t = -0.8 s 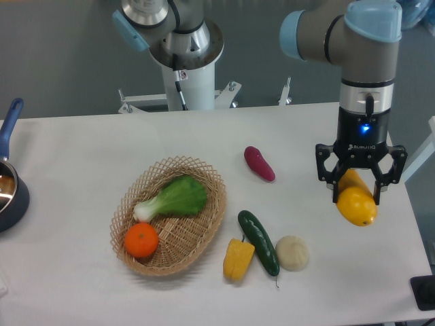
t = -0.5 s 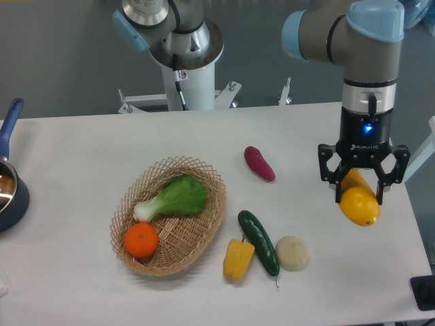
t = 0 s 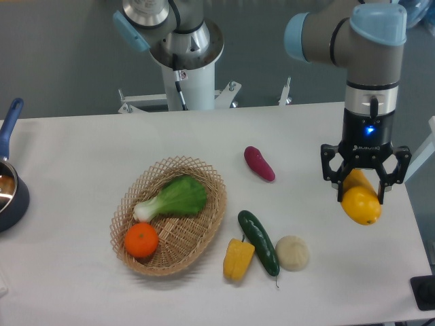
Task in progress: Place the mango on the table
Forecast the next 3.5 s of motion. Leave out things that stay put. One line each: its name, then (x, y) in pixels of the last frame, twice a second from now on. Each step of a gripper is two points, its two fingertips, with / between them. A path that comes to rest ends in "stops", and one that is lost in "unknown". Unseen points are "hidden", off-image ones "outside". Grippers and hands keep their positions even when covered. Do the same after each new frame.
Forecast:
yellow mango: (360, 197) (345, 196) (338, 193) (338, 188) (335, 184) (331, 182) (330, 178) (332, 177)
gripper: (369, 203)/(349, 202) (355, 200)/(337, 197) (340, 198)/(326, 192) (348, 194)/(335, 187) (339, 191)/(327, 183) (344, 191)/(319, 176) (361, 187)/(327, 170) outside/(393, 157)

